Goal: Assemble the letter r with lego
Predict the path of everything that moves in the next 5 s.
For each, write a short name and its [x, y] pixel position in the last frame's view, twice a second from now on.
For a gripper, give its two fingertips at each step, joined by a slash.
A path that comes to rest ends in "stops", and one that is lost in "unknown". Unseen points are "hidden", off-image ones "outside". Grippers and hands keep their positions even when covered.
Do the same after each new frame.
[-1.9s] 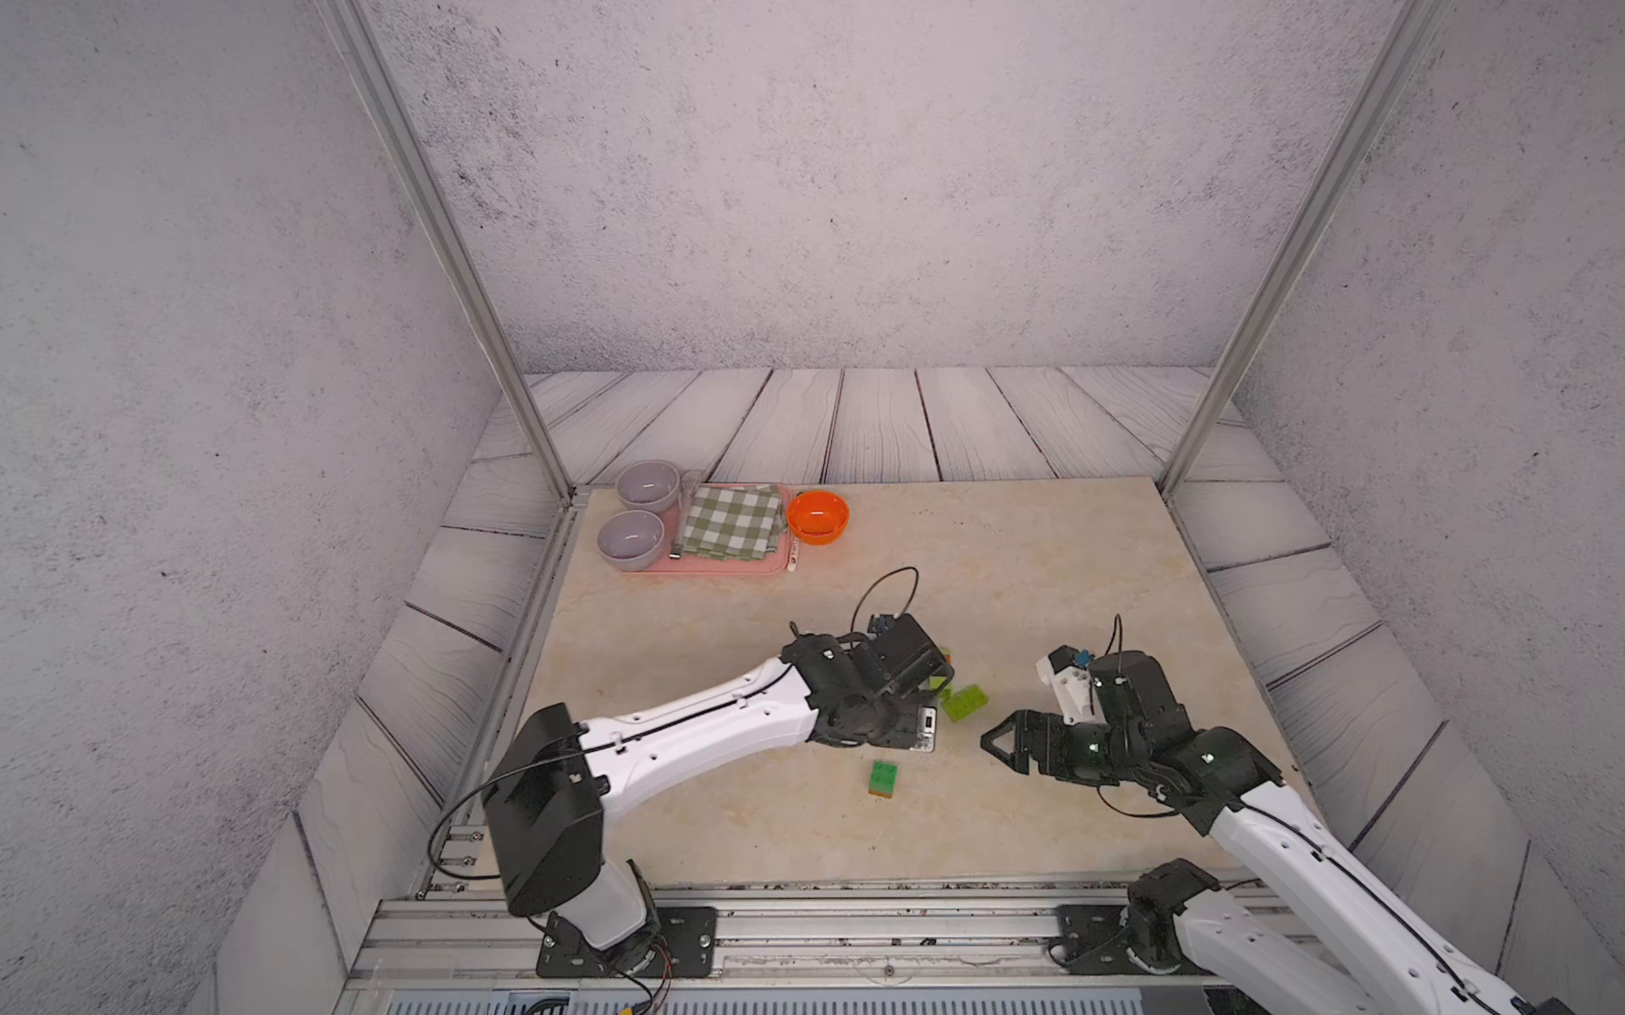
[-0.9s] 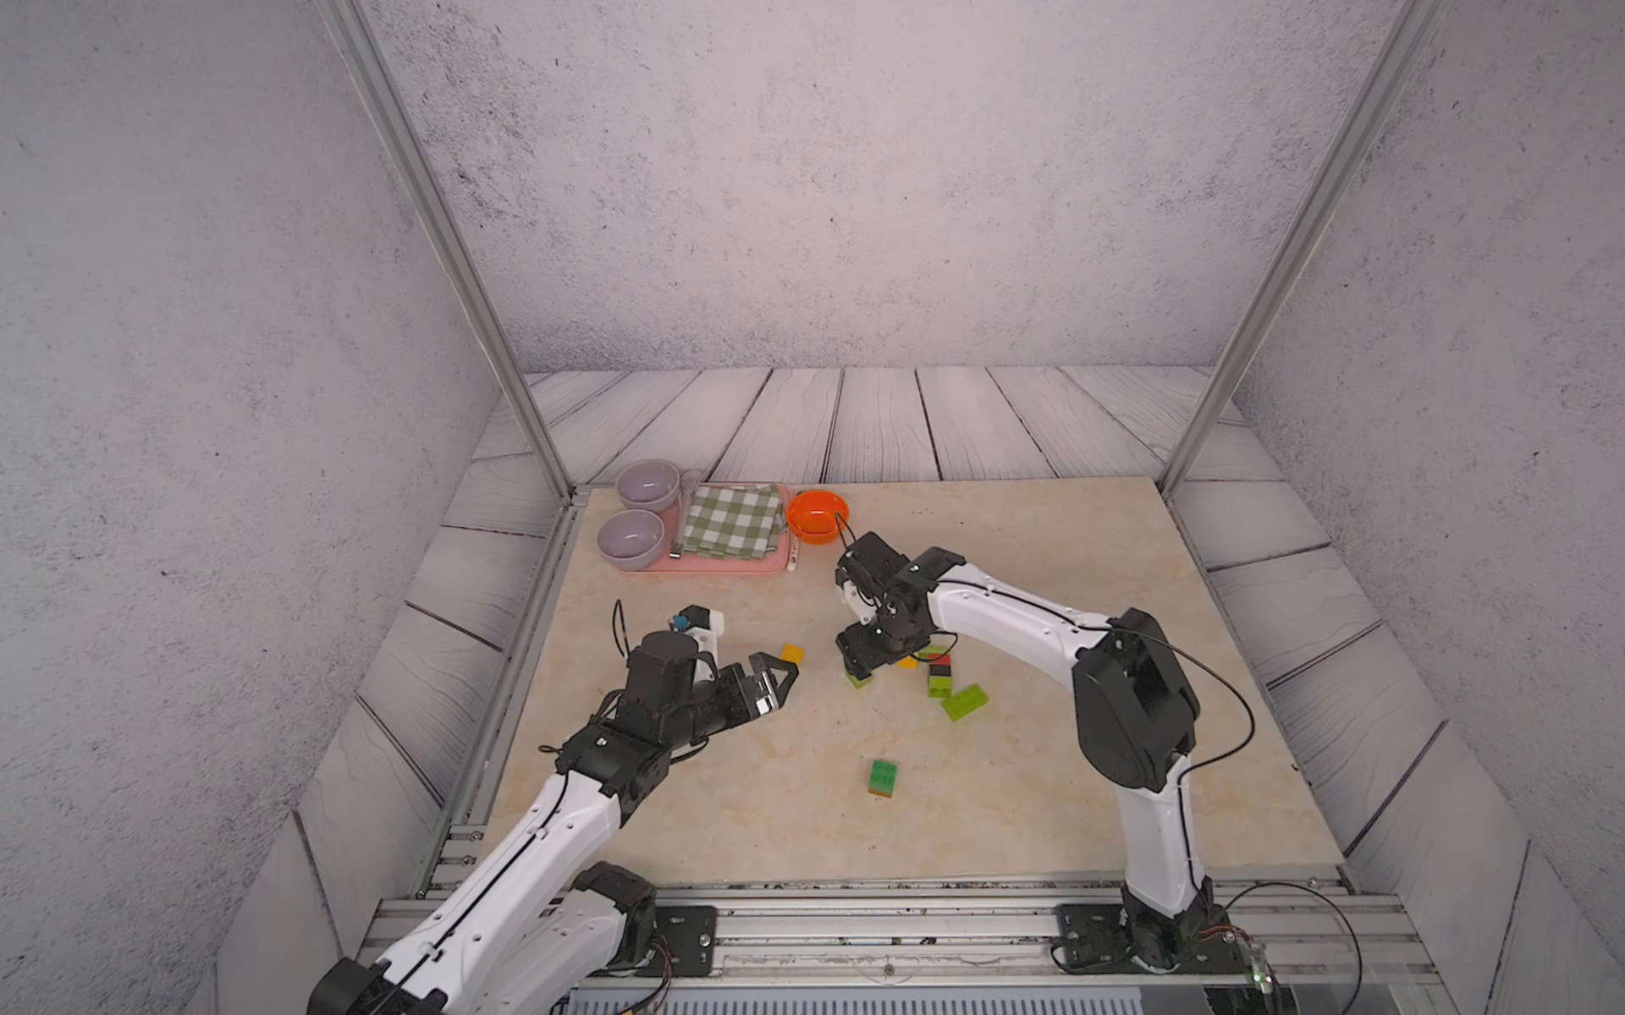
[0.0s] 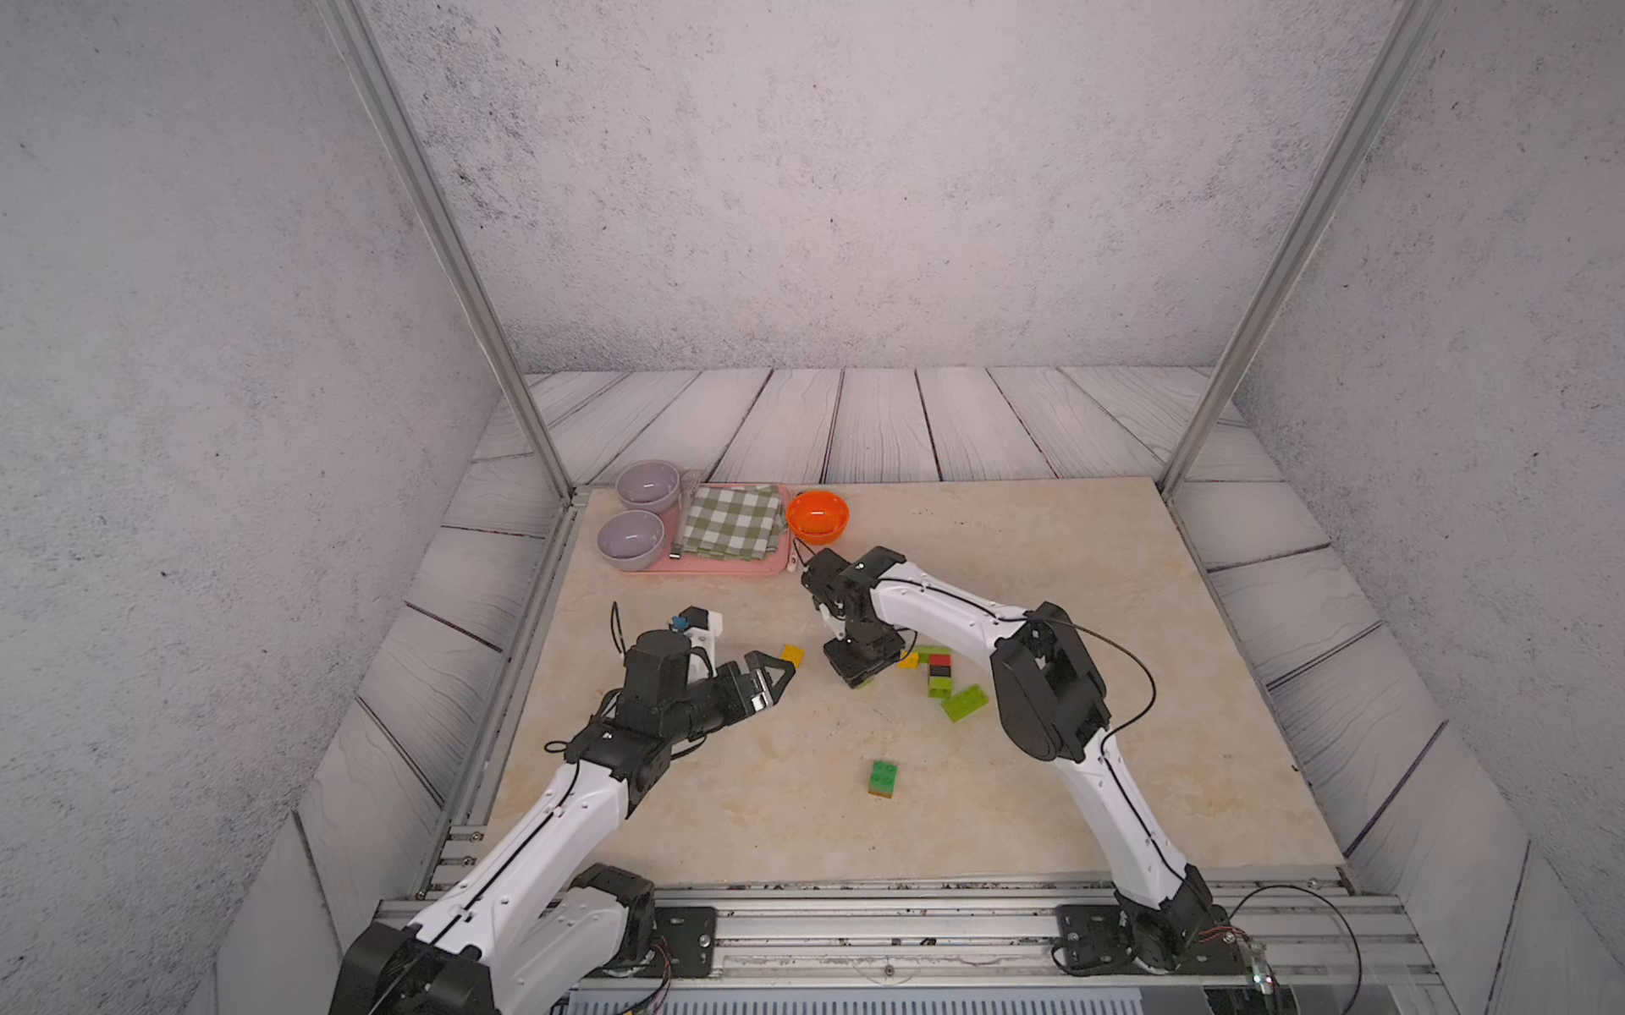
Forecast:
robot's left gripper: [752, 687]/[792, 668] [736, 707]/[781, 679] [759, 725]/[807, 708] [810, 740]/[847, 729] [799, 757]/[828, 738] [806, 769]/[833, 748] [806, 773]/[833, 752] stops
robot's right gripper: [849, 684]/[870, 671] [858, 683]/[876, 673] [919, 703]/[943, 702] [910, 757]/[935, 761] [887, 769]/[911, 776] [874, 767]/[898, 775] [868, 769]/[891, 777] [872, 771]/[895, 779] [871, 774]/[894, 781] stops

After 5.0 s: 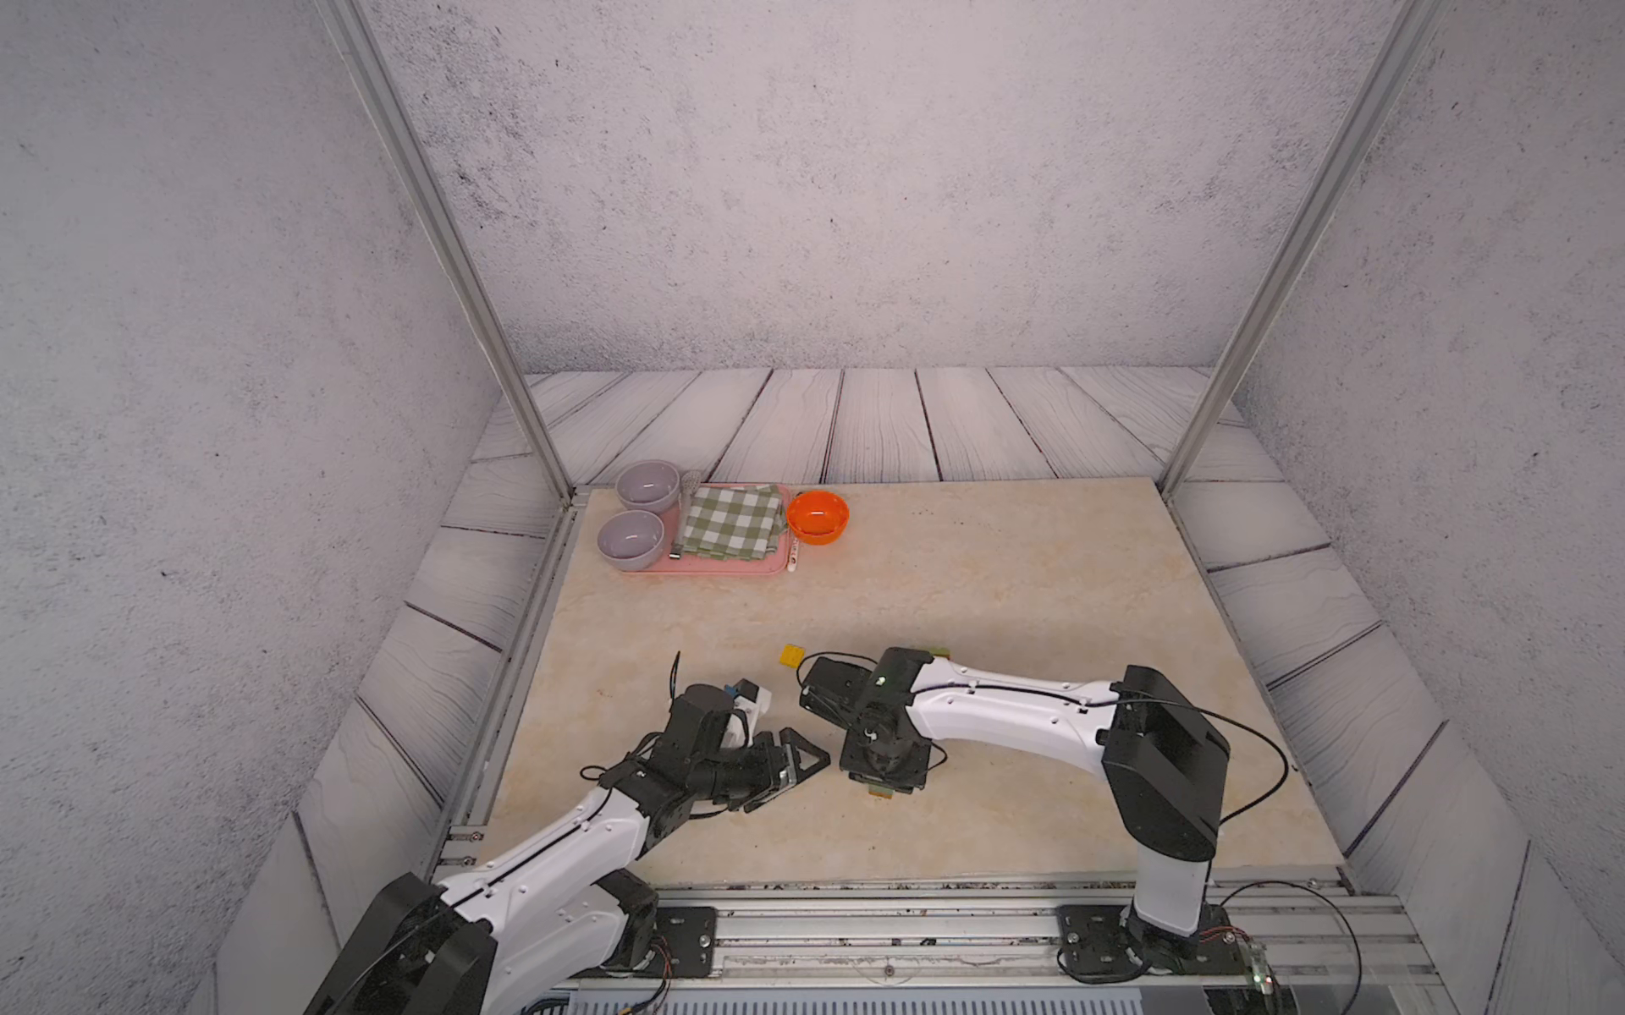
robot's right gripper: [873, 785]/[897, 790] [873, 785]/[897, 788] [897, 757]/[921, 759] [901, 764]/[926, 766] [884, 771]/[908, 774] stops

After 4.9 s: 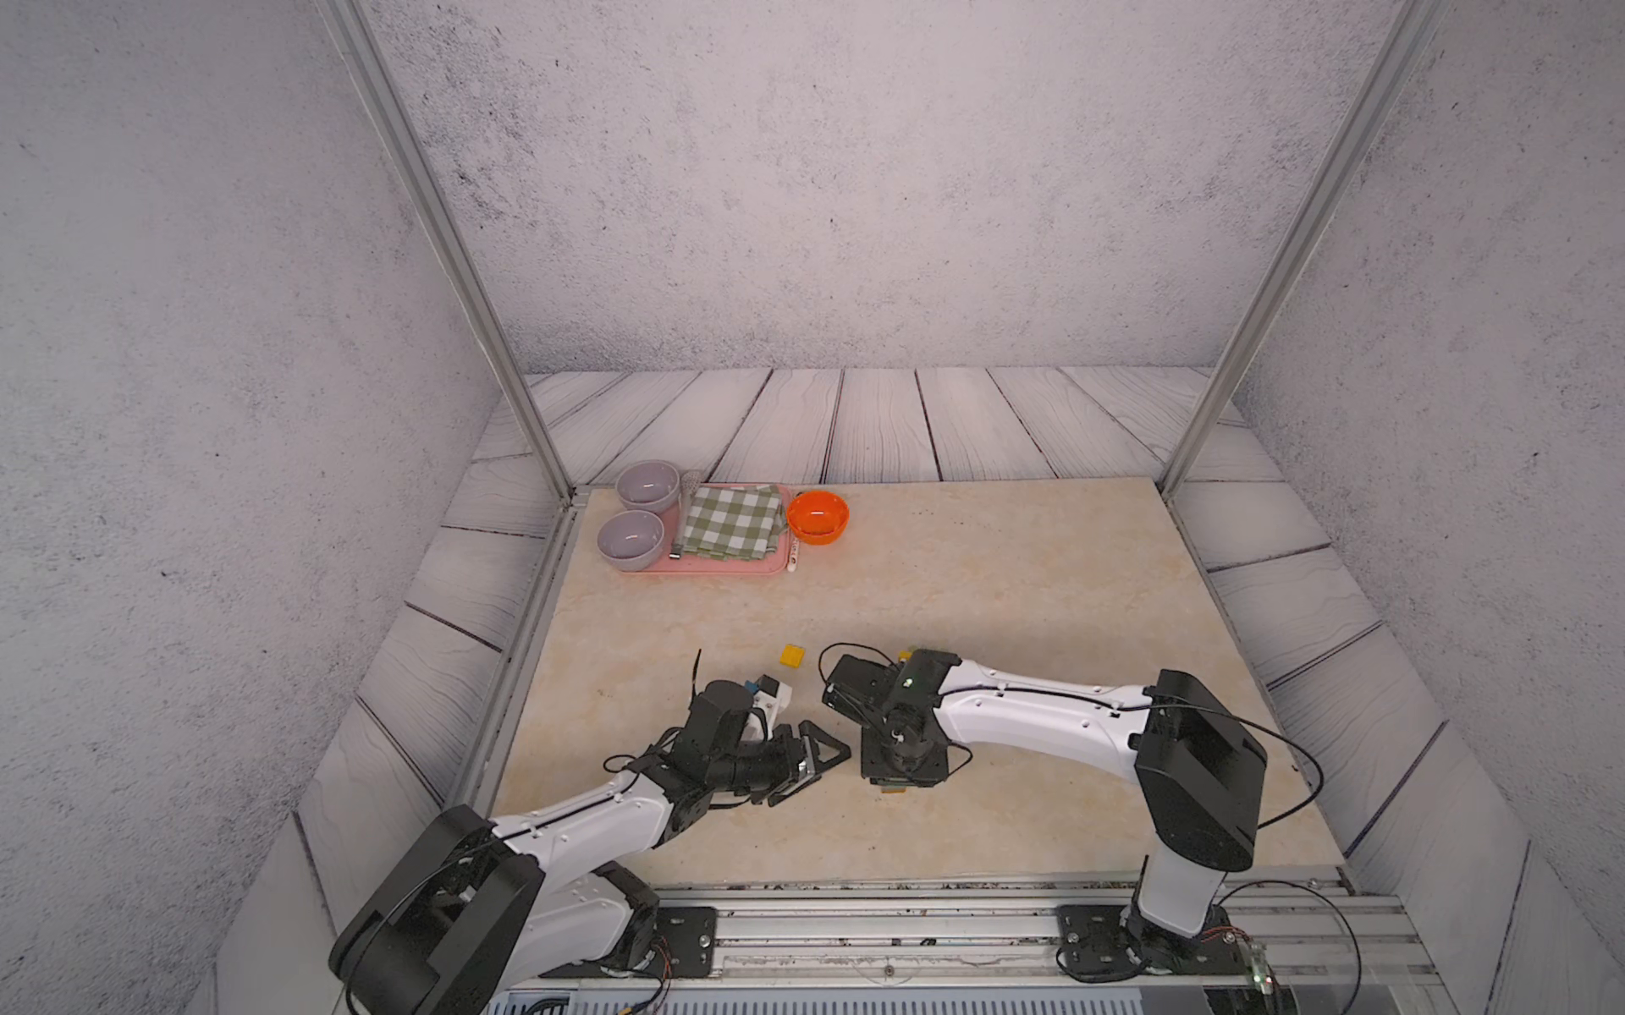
robot's left gripper: [821, 773]/[849, 752] [825, 776]/[854, 756] [825, 775]/[854, 755] [824, 776]/[854, 756] [824, 777]/[854, 756] [824, 776]/[853, 756] [824, 775]/[853, 755] [808, 751]/[840, 731] [774, 722]/[820, 708] [862, 686]/[906, 699] [894, 697]/[930, 710]
robot's right gripper: [884, 774]/[908, 775] [884, 774]/[908, 774] [886, 772]/[910, 772] [886, 782]/[910, 779] [888, 784]/[910, 779] [885, 782]/[908, 780] [884, 784]/[908, 783] [872, 793]/[921, 790] [890, 722]/[949, 722] [994, 684]/[1041, 697] [980, 683]/[1008, 691]

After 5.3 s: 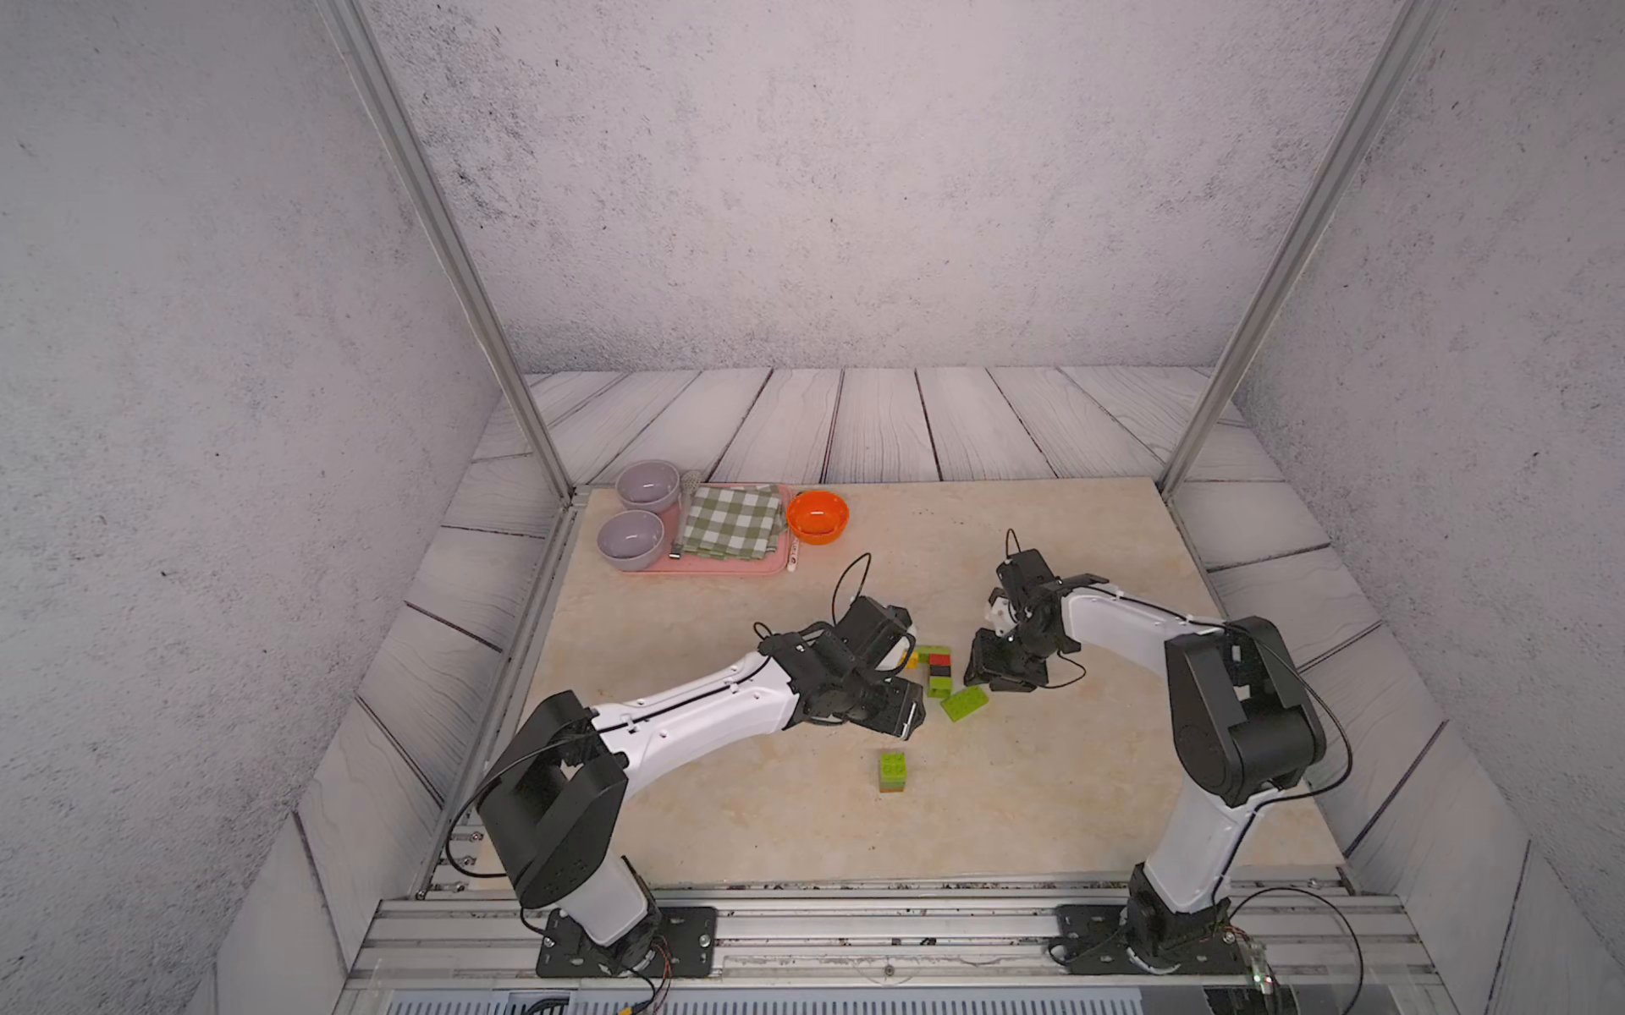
long lime lego brick: [962, 703] [956, 722] [945, 736] hidden hidden hidden hidden hidden hidden hidden [844, 616]
robot's left gripper: [886, 706]/[923, 718] [869, 704]/[907, 714] [861, 713]/[902, 730] [936, 717]/[966, 755] [931, 721]/[952, 759] [936, 724]/[953, 762] [936, 724]/[952, 760] [936, 725]/[949, 755] [940, 730]/[948, 750] [933, 674]/[947, 693] [807, 627]/[827, 633]
robot's right gripper: [965, 681]/[990, 687] [963, 703]/[977, 707] [950, 733]/[967, 739] [1058, 680]/[1084, 698] [1072, 690]/[1097, 707] [1064, 693]/[1087, 708] [1062, 696]/[1084, 711] [1061, 700]/[1084, 715] [1062, 700]/[1084, 715] [1070, 690]/[1092, 702] [957, 630]/[987, 637]

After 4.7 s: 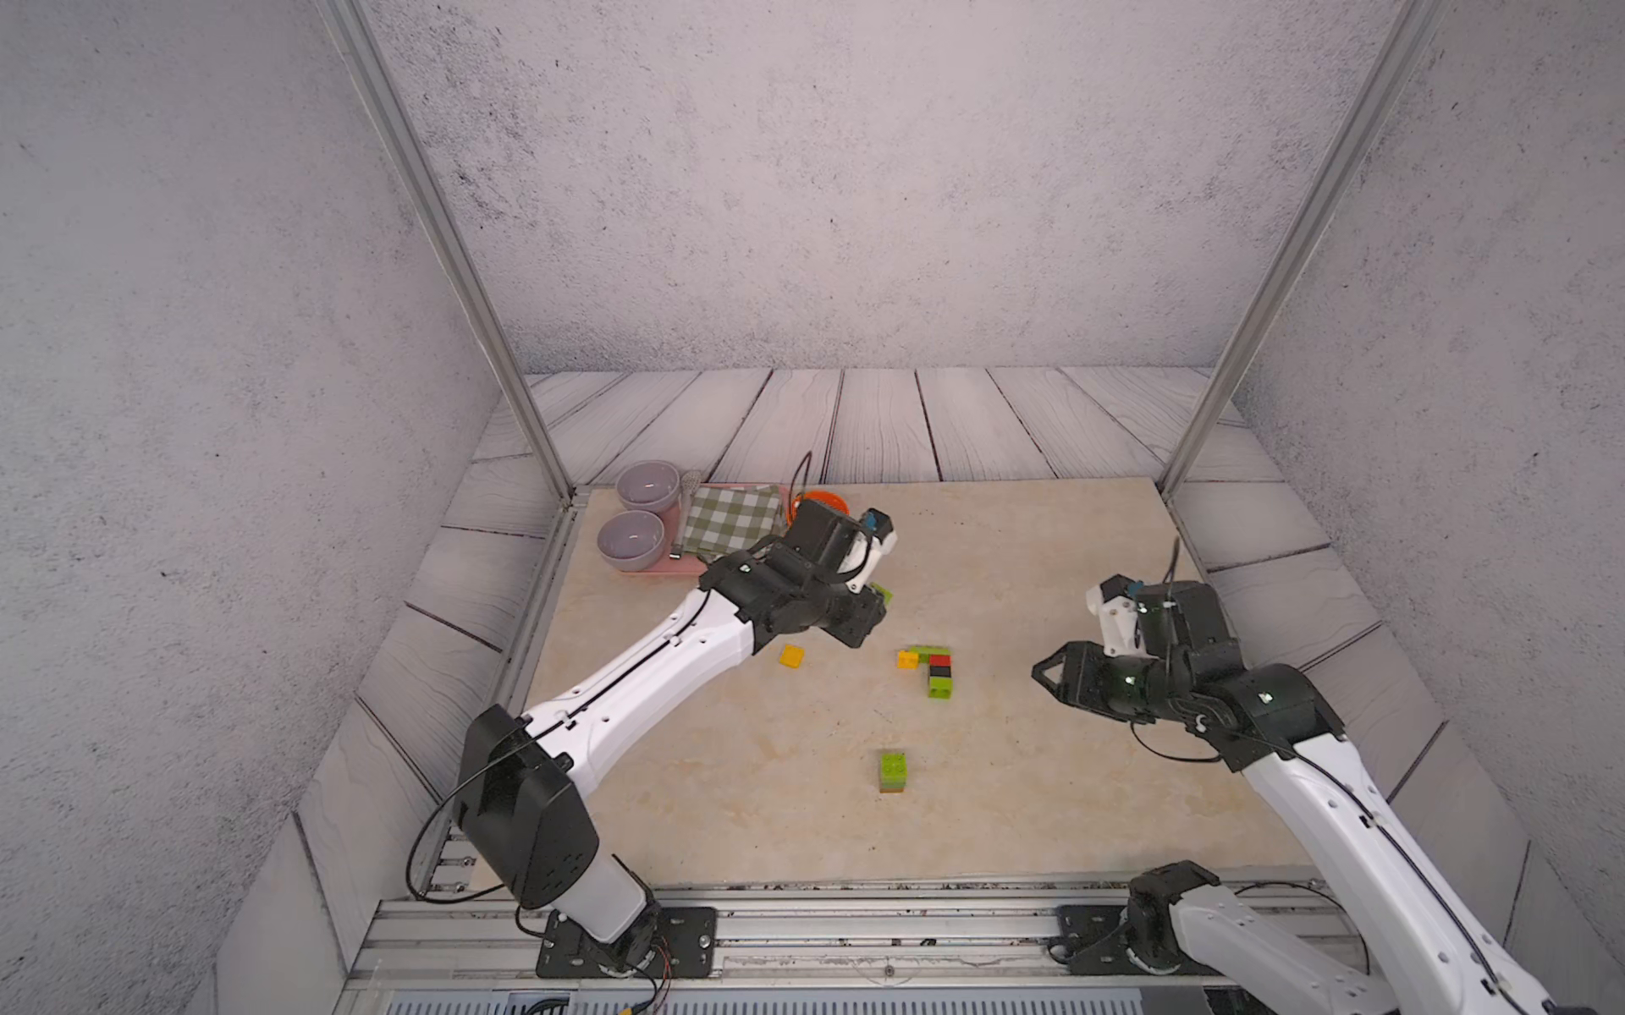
long lime lego brick: [871, 601] [826, 625] [799, 638] [797, 637] [797, 638] hidden hidden [818, 619] [831, 648] [863, 715] [883, 754]
robot's left gripper: [866, 606]/[885, 618] [799, 628]/[819, 631] [792, 630]/[811, 634] [791, 630]/[810, 635] [793, 628]/[812, 633] [797, 634]/[815, 640] [799, 642]/[818, 649] [805, 627]/[824, 634] [817, 623]/[834, 637] [862, 722]/[866, 748] [879, 745]/[880, 770]
robot's right gripper: [1034, 671]/[1060, 680] [912, 601]/[941, 606] [885, 617]/[910, 620] [883, 627]/[907, 630] [885, 638]/[909, 641] [890, 644]/[914, 647] [894, 648]/[917, 650] [924, 622]/[952, 624] [956, 649]/[1005, 649] [945, 704]/[986, 712] [944, 753]/[976, 777]

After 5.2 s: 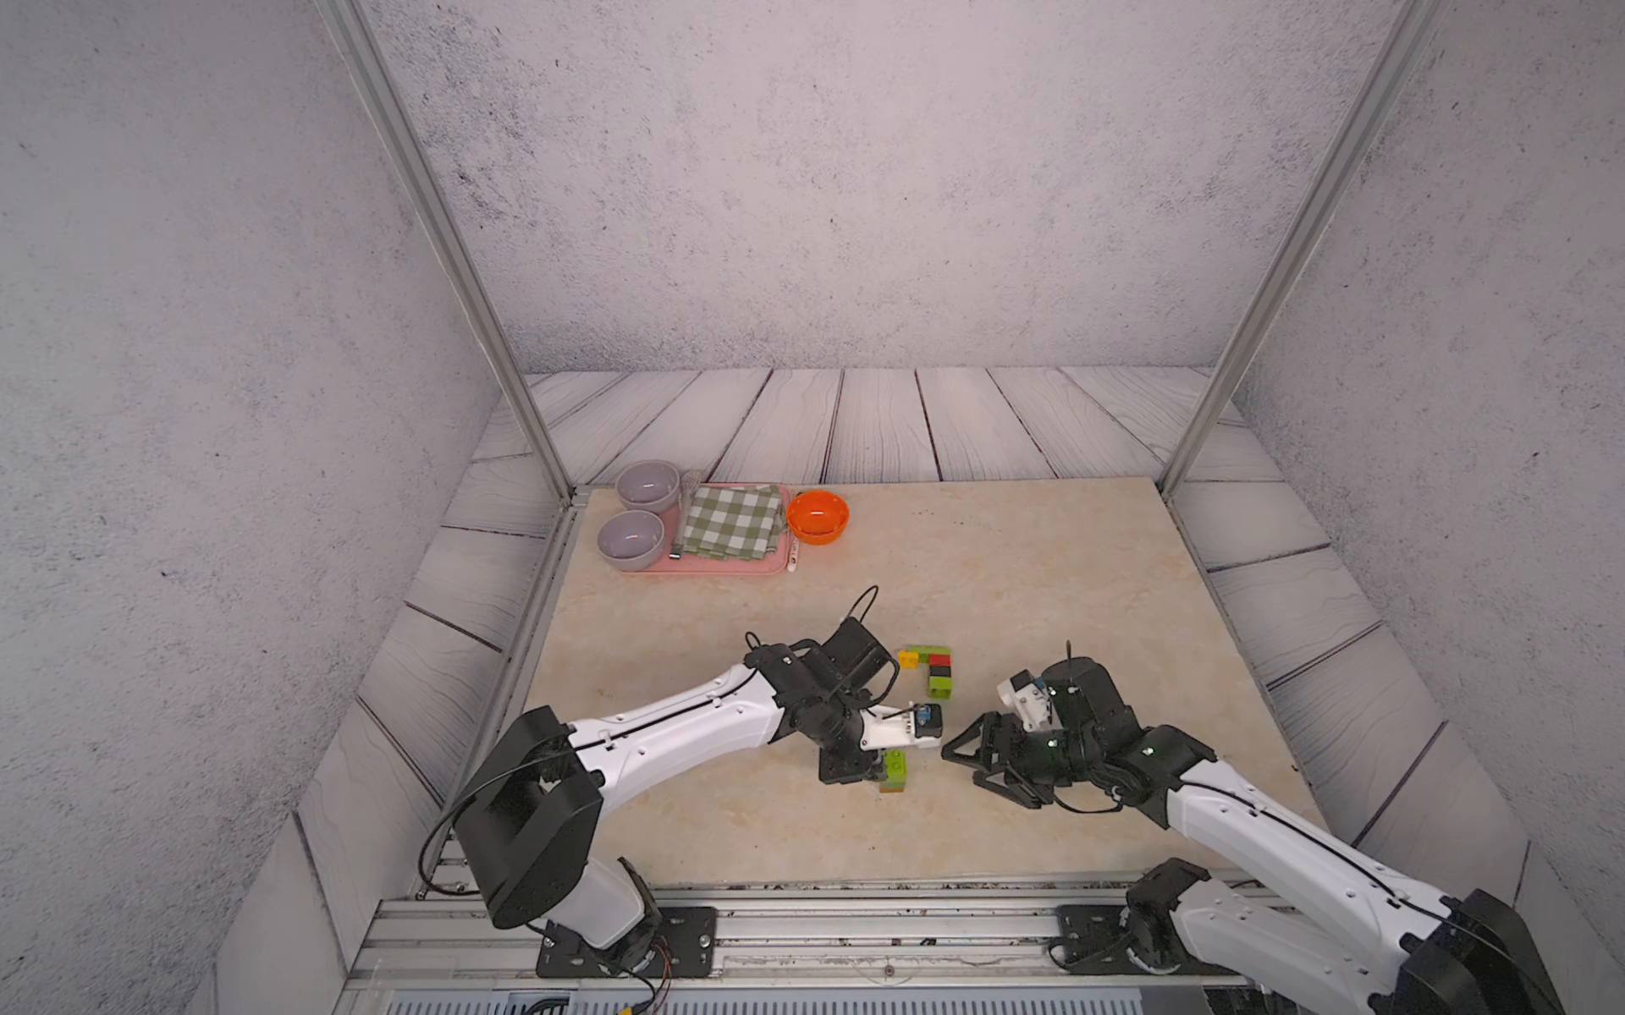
robot's right gripper: [944, 753]/[973, 779] [930, 742]/[958, 766] [924, 741]/[950, 764] [918, 747]/[943, 770] [916, 751]/[942, 773] [904, 759]/[924, 779] [897, 756]/[912, 775] stops

